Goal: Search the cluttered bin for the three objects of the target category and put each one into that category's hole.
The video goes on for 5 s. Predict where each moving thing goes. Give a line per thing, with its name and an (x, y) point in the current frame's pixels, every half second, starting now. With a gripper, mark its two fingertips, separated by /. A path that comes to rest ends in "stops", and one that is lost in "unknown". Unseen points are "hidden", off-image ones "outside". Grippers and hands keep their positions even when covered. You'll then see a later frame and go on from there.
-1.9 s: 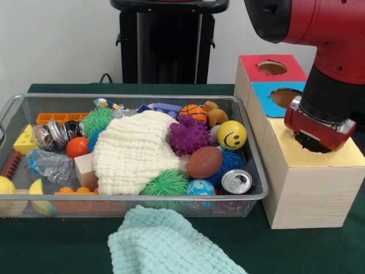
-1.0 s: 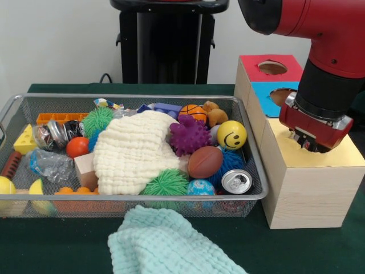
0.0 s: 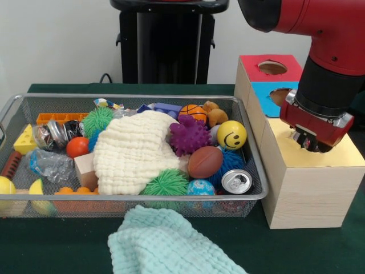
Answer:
gripper: (296, 163)/(296, 163) (297, 162)/(297, 162) (298, 157)/(298, 157) (301, 141)/(301, 141) (288, 129)/(288, 129) (257, 126)/(257, 126) (222, 137)/(222, 137) (229, 144)/(229, 144) (245, 147)/(245, 147) (248, 149)/(248, 149) (246, 140)/(246, 140)

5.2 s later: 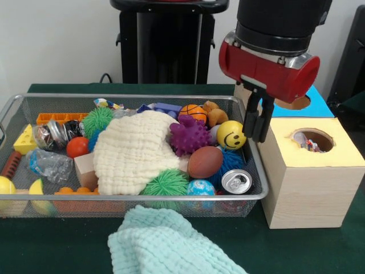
gripper: (249, 137)/(249, 137) (241, 140)/(241, 140) (226, 145)/(226, 145) (224, 149)/(224, 149) (210, 161)/(210, 161) (169, 175)/(169, 175) (163, 159)/(163, 159) (181, 149)/(181, 149) (179, 157)/(179, 157) (156, 158)/(156, 158) (137, 156)/(137, 156)

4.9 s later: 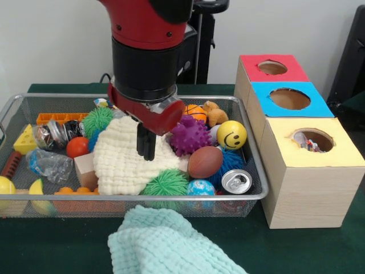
cream knitted cloth: (136, 151) (136, 151) (136, 151) (136, 151) (136, 151) (137, 153) (144, 155) (148, 156) (147, 161) (147, 162) (149, 159)
gripper: (141, 157)/(141, 157) (136, 157)/(136, 157) (139, 159)/(121, 147) (127, 150)/(111, 139) (112, 144)/(97, 134) (125, 150)/(109, 141) (151, 157)/(135, 150) (166, 171)/(149, 164) (165, 188)/(148, 180) (158, 188)/(158, 187) (162, 185)/(162, 185)

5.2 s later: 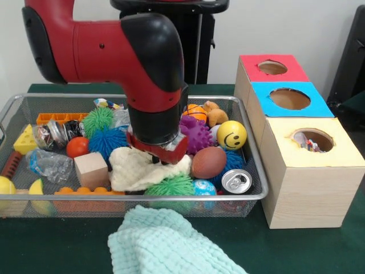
cream knitted cloth: (150, 158) (148, 150) (144, 134) (139, 92) (150, 45) (155, 24) (153, 18) (150, 27) (154, 41) (151, 49) (137, 53)
orange and black striped plush toy: hidden hidden hidden (127, 66) (139, 28) (151, 6) (151, 1) (138, 10) (144, 30) (140, 38) (125, 42)
gripper: (164, 179)/(163, 179) (160, 160)/(160, 159) (153, 127)/(152, 127) (142, 83)/(141, 83) (156, 23)/(156, 23) outside outside (154, 14)/(153, 13) (161, 33)/(161, 33) (157, 41)/(156, 40) (140, 43)/(140, 43)

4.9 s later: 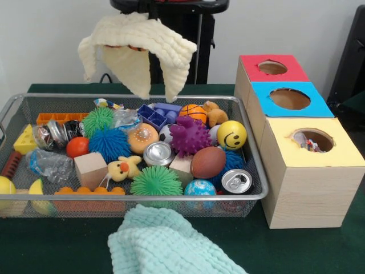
cream knitted cloth: (139, 53) (135, 55) (131, 59) (119, 68) (98, 80) (77, 93) (61, 105) (50, 114) (37, 116) (30, 119) (39, 120)
orange and black striped plush toy: (127, 42) (123, 44) (119, 49) (113, 54) hidden hidden hidden hidden hidden hidden hidden
gripper: (145, 43)/(144, 43) (140, 44)/(140, 44) (139, 47)/(138, 47) (124, 59)/(123, 59) (102, 72)/(102, 72) (81, 85)/(80, 85) (64, 98)/(64, 98) (56, 105)/(56, 105) (44, 109)/(44, 109) (36, 113)/(36, 113) (45, 114)/(45, 114)

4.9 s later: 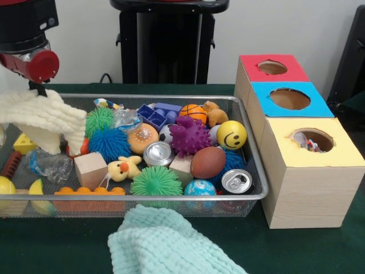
cream knitted cloth: (37, 120) (59, 122) (70, 122) (71, 124) (67, 130) (51, 135) (33, 138) (33, 110) (50, 59) (61, 29) (70, 19)
orange and black striped plush toy: hidden hidden hidden hidden hidden hidden hidden hidden (34, 44) (45, 17) (55, 6)
gripper: (45, 114)/(45, 114) (68, 115)/(67, 115) (77, 115)/(77, 114) (79, 117)/(79, 117) (75, 125)/(75, 125) (56, 134)/(56, 134) (35, 142)/(35, 142) (35, 106)/(35, 106) (53, 47)/(53, 47) (64, 14)/(63, 14) (74, 7)/(73, 7)

